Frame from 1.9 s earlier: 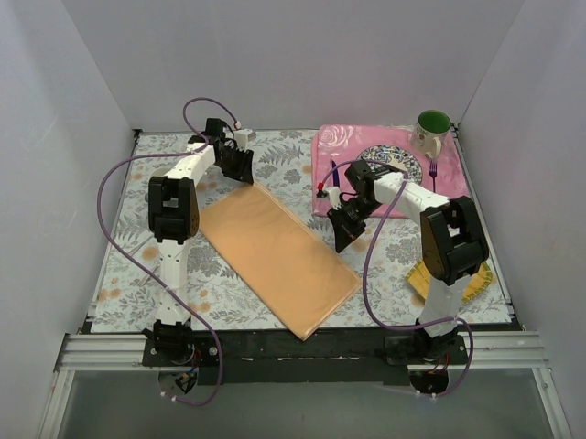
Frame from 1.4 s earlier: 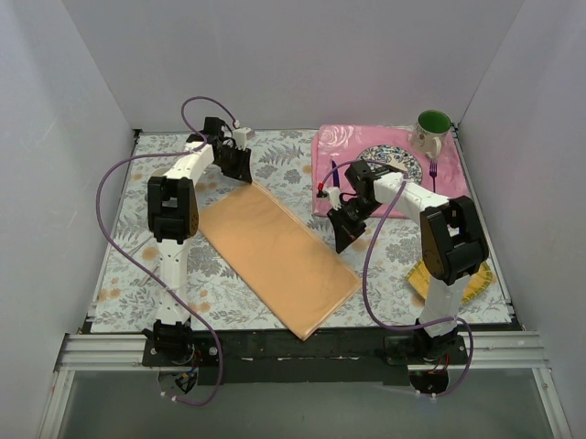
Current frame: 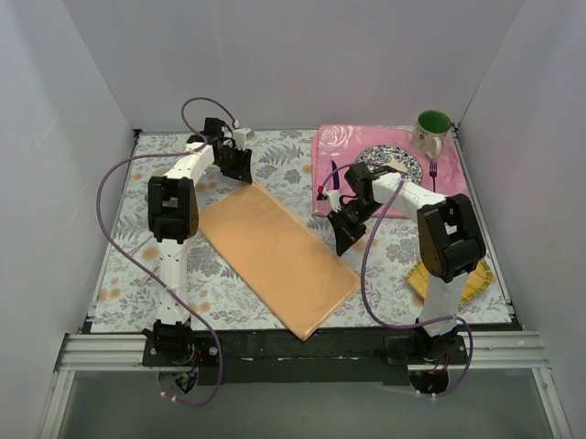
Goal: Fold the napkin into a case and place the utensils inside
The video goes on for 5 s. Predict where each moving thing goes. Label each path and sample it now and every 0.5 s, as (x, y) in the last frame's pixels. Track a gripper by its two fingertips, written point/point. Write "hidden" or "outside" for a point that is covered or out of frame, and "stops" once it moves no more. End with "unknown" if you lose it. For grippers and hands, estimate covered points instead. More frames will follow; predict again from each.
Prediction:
orange cloth napkin: (277, 256) (277, 256) (279, 256) (280, 257) (280, 257) (280, 257) (278, 254) (280, 245) (281, 230) stops
robot's left gripper: (245, 180)/(252, 182) (249, 181)/(250, 182) (257, 175)/(258, 176) (259, 179)/(260, 179) (259, 183)/(260, 184) (259, 182)/(260, 182) (232, 163)/(241, 163) (238, 226)/(242, 224) (250, 189)/(257, 188) (242, 163)/(255, 151) (241, 175)/(254, 157)
robot's right gripper: (338, 254)/(338, 254) (338, 254)/(338, 254) (338, 255)/(338, 255) (331, 252)/(332, 251) (289, 229)/(290, 229) (285, 251)/(286, 251) (284, 245)/(284, 245) (284, 244)/(285, 244) (292, 242)/(293, 242) (257, 236)/(265, 235) (230, 253)/(240, 256)

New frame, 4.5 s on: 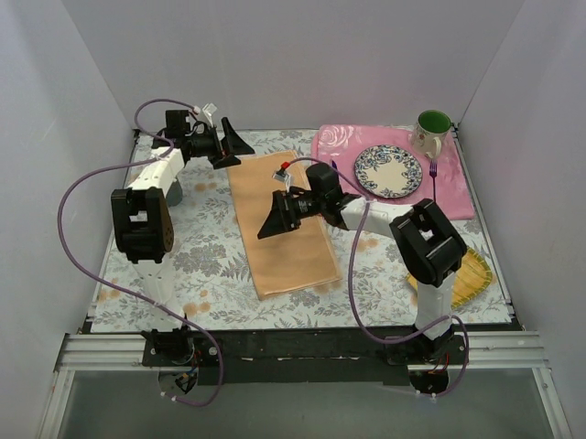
orange cloth napkin: (282, 225) (282, 225) (282, 225) (282, 225) (282, 225) (282, 225) (282, 225) (282, 220) (284, 212) (284, 218) (284, 230)
robot's left gripper: (242, 163)/(255, 151) (241, 175)/(254, 157) (239, 183)/(253, 165) (238, 181)/(253, 164) (240, 174)/(255, 158) (248, 213)/(260, 224) (268, 267)/(275, 267) (263, 259)/(275, 253) (263, 286)/(274, 270) (274, 248)/(277, 249) (264, 215)/(277, 212)
robot's right gripper: (257, 236)/(265, 235) (230, 253)/(240, 256) (234, 266)/(243, 271) (240, 285)/(251, 287) (251, 288)/(255, 280) (283, 239)/(288, 235) (249, 246)/(256, 247) (243, 242)/(249, 244) (244, 226)/(251, 228) (244, 224)/(250, 226) (287, 248)/(290, 247)

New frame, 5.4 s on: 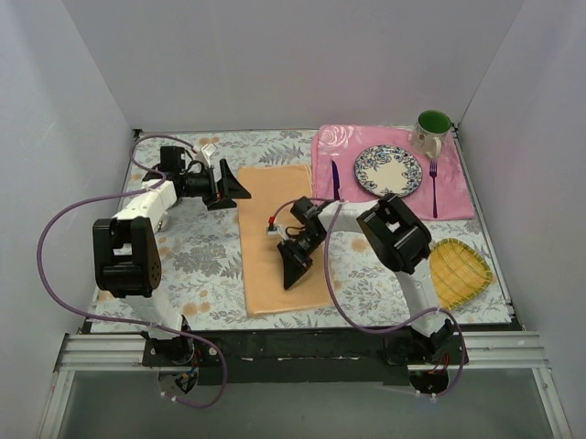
orange cloth napkin: (284, 241) (284, 270) (284, 271) (284, 265) (283, 264) stops
robot's left gripper: (237, 205)/(252, 196) (226, 190)/(240, 185) (235, 200)/(242, 197) (240, 193)/(242, 192) (236, 193)/(239, 192) (229, 191)/(236, 190) (227, 189)/(239, 187) (220, 187)/(232, 185) stops
robot's right gripper: (285, 289)/(286, 288) (274, 233)/(275, 231) (294, 200)/(297, 198) (300, 192)/(307, 189) (301, 185)/(312, 180) (300, 185)/(310, 181) (298, 184)/(302, 182) (299, 183)/(299, 183) (301, 179)/(306, 177) (295, 175)/(299, 173) (290, 180)/(297, 176)

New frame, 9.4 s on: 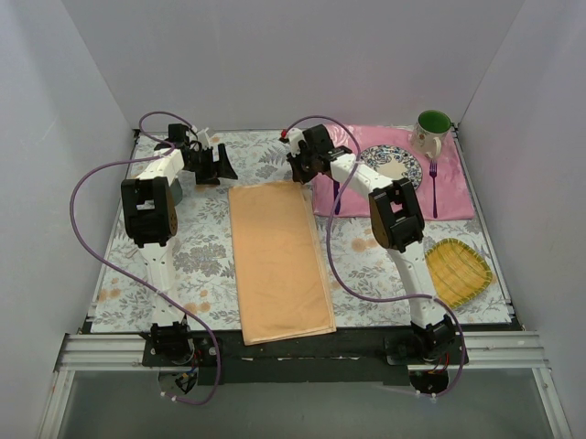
orange cloth napkin: (279, 263) (280, 259) (281, 260) (281, 258) (280, 256) (279, 254) (277, 250) (274, 245) (270, 245) stops
robot's left gripper: (219, 183)/(237, 177) (220, 183)/(238, 177) (225, 184)/(237, 180) (236, 184)/(239, 183) (234, 183)/(235, 183) (233, 183)/(235, 183) (233, 181)/(235, 181) (232, 167)/(233, 167) (228, 179)/(229, 179) stops
robot's right gripper: (294, 179)/(294, 179) (298, 170)/(298, 170) (306, 182)/(306, 182) (304, 180)/(305, 179) (303, 177)/(314, 171) (302, 178)/(309, 175) (303, 176)/(303, 176) (300, 161)/(300, 161) (298, 161)/(302, 157) (293, 172)/(301, 167) (285, 172)/(294, 165)

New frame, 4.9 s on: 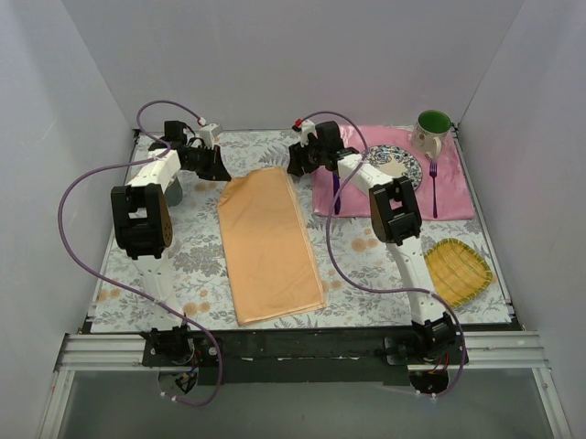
orange cloth napkin: (268, 246) (268, 246) (268, 245) (268, 245) (270, 241) (271, 241) (273, 259) (275, 270) (274, 272) (269, 260) (267, 257)
robot's left gripper: (230, 178)/(231, 178) (231, 177)/(232, 177) (231, 176)/(232, 176) (231, 173)/(232, 174) (231, 169)/(232, 170) (232, 179)/(234, 180) (228, 229)/(229, 230) (229, 279)/(232, 295) (238, 250)/(246, 257) (241, 226)/(247, 230) (270, 255)/(272, 271)
robot's right gripper: (288, 171)/(298, 165) (281, 170)/(287, 166) (282, 170)/(288, 167) (283, 172)/(283, 172) (291, 164)/(291, 164) (293, 164)/(293, 164) (307, 213)/(307, 213) (311, 264)/(314, 258) (299, 248)/(301, 244) (298, 230)/(302, 227) (312, 250)/(314, 248)

